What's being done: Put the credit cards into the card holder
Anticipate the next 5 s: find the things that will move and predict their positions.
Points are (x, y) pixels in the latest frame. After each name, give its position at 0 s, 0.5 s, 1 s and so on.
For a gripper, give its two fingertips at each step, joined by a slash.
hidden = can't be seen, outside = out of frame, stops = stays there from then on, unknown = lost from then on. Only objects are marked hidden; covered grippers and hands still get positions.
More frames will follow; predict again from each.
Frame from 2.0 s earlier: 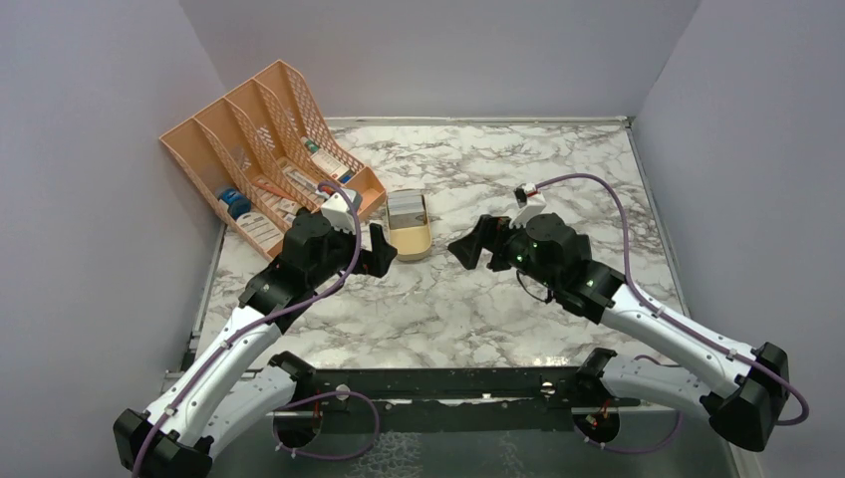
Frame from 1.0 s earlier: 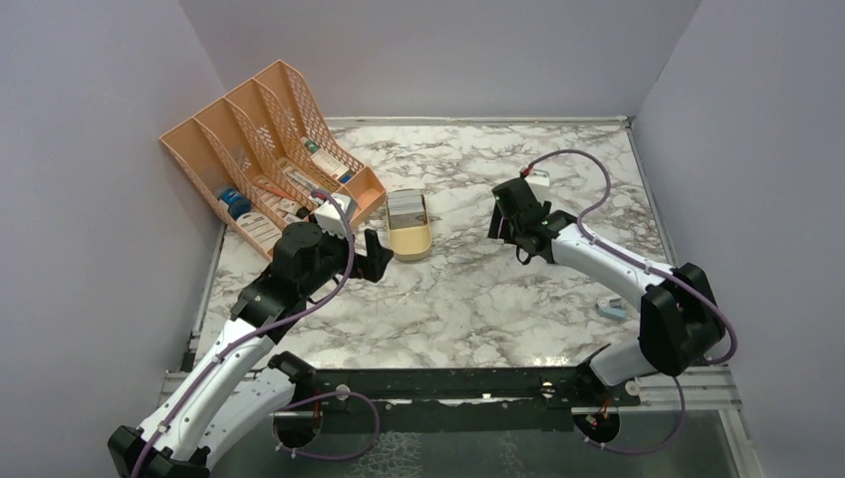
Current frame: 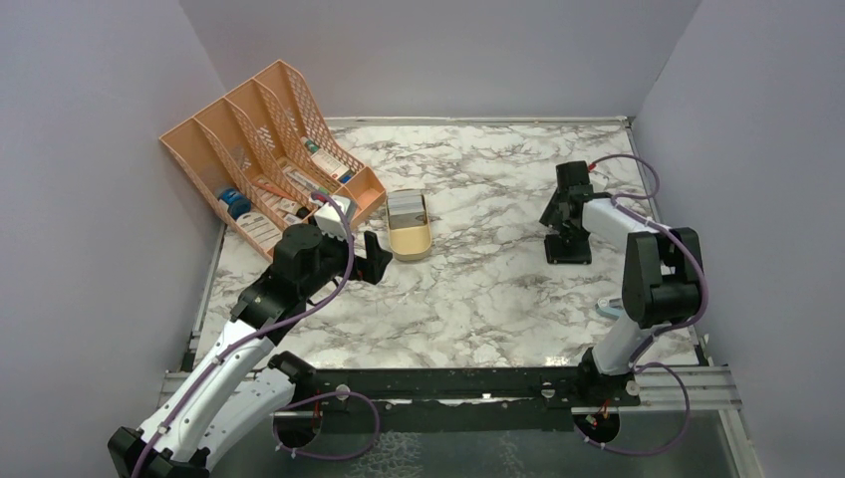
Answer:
black card holder wallet: (568, 248) (558, 247) (498, 265) (474, 298) (474, 298) (474, 298) (467, 299) (463, 299) (461, 296) stops
robot's left gripper: (355, 241)/(390, 253) (355, 241)/(390, 253) (353, 241)/(389, 252) (355, 242)/(390, 252) (390, 263)/(403, 265) (429, 286)/(429, 286) (446, 303)/(446, 303) (449, 309)/(449, 309) (450, 311)/(452, 311) (447, 289)/(459, 290) (442, 295)/(456, 296)
robot's right gripper: (550, 225)/(573, 237) (534, 228)/(555, 236) (467, 256)/(486, 259) (441, 288)/(460, 288) (465, 284)/(478, 284) (485, 290)/(498, 291) (471, 298)/(484, 300) (468, 301)/(478, 304) (469, 298)/(473, 299) stops

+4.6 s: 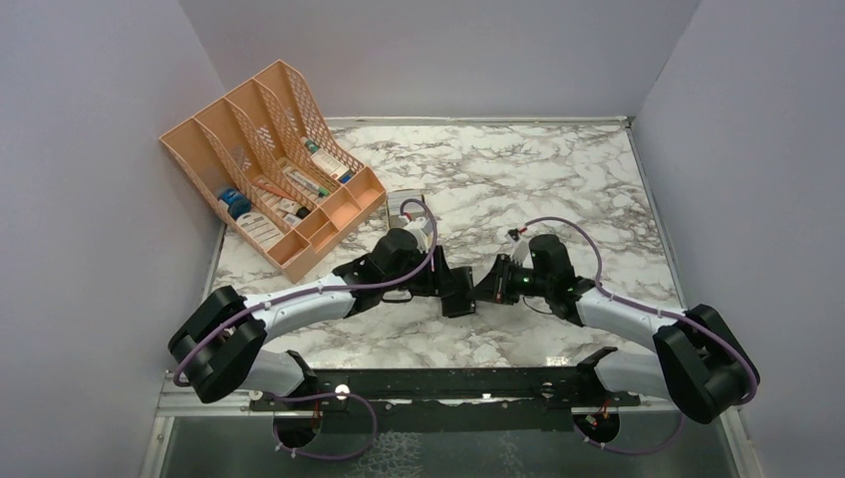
robot's left gripper: (447, 285)/(460, 286) (441, 296)/(455, 298) (439, 298)/(453, 300) (446, 290)/(458, 291) (448, 294)/(454, 294) (439, 301)/(440, 301) (445, 288)/(455, 288) (448, 295)/(459, 296) (445, 301)/(456, 301) (446, 303)/(452, 303) (447, 302)/(447, 302)

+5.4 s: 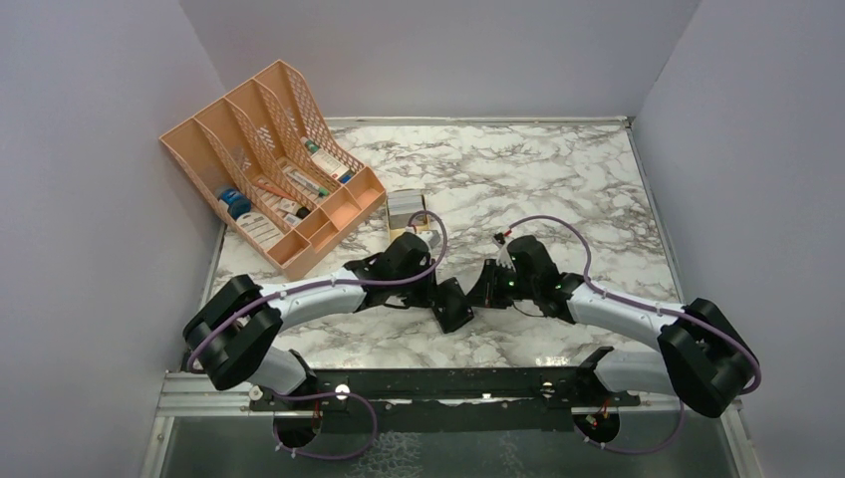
robot's left gripper: (440, 302)/(440, 302) (429, 309)/(429, 309) (433, 298)/(433, 298) (437, 289)/(437, 289) (422, 294)/(422, 294) (415, 296)/(415, 296) stops
robot's right gripper: (465, 300)/(467, 300) (468, 297)/(472, 297) (459, 289)/(479, 288) (450, 296)/(466, 294) (467, 294)/(476, 294) (465, 281)/(482, 280) (432, 304)/(451, 301) (428, 309)/(447, 306) (430, 305)/(448, 302) stops

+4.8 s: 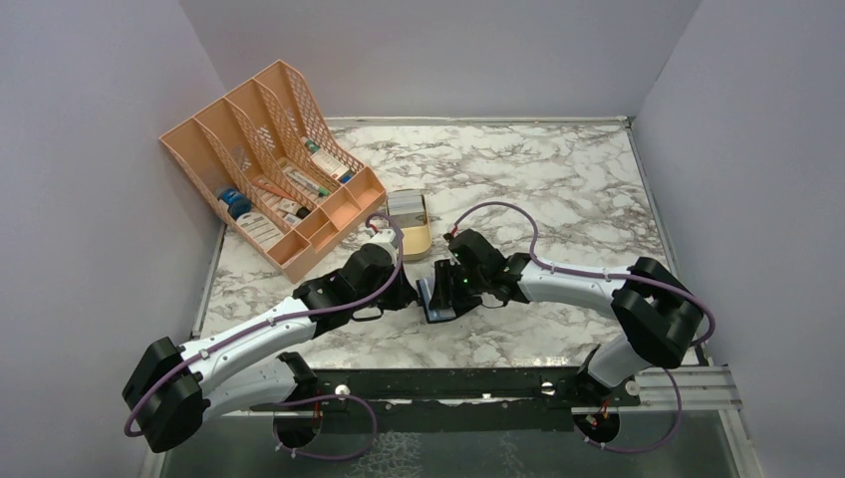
robot's left gripper: (416, 294)/(416, 294) (414, 294)/(414, 294) (409, 299)/(409, 299) (412, 296)/(412, 296) (414, 295)/(414, 295) (399, 294)/(415, 294) (367, 243)/(388, 240) (378, 212)/(395, 215) (393, 197)/(406, 210) (401, 198)/(411, 225) (403, 195)/(411, 218)
robot's right gripper: (432, 305)/(446, 303) (444, 301)/(464, 298) (462, 292)/(482, 289) (462, 285)/(478, 283) (443, 279)/(455, 277) (438, 296)/(459, 292) (442, 300)/(463, 295) stops

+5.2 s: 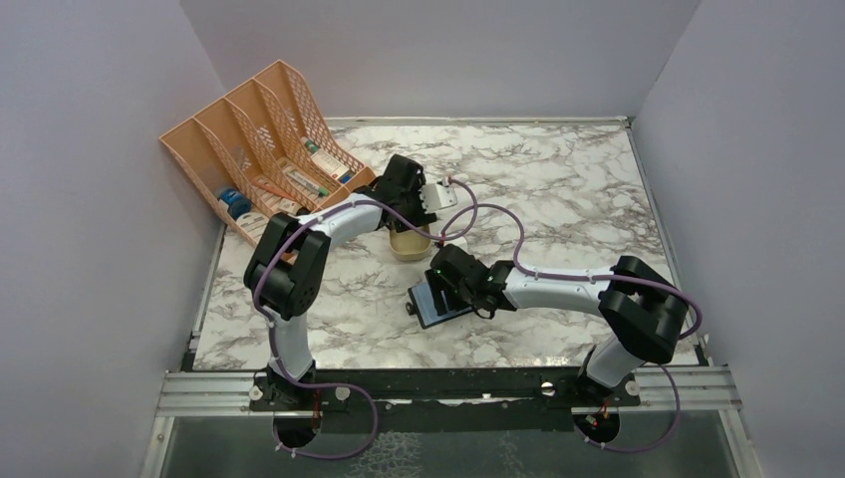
grey credit card: hidden hidden hidden hidden hidden hidden (407, 208) (409, 223) (422, 275) (438, 296) (437, 301)
robot's left gripper: (403, 197)/(409, 219) (404, 199)/(409, 216) (403, 197)/(408, 213) (404, 200)/(407, 211) (405, 200)/(406, 205) (410, 202)/(410, 202) (403, 176)/(403, 176) (406, 207)/(406, 207) (419, 268)/(419, 268) (435, 287)/(435, 287) (434, 293)/(434, 293)
robot's right gripper: (437, 303)/(463, 294) (438, 302)/(463, 294) (438, 302)/(463, 294) (438, 302)/(463, 294) (438, 302)/(463, 294) (439, 304)/(463, 296) (442, 302)/(464, 295) (459, 291)/(475, 286) (466, 287)/(478, 284) (466, 303)/(475, 301) (464, 296)/(471, 295)

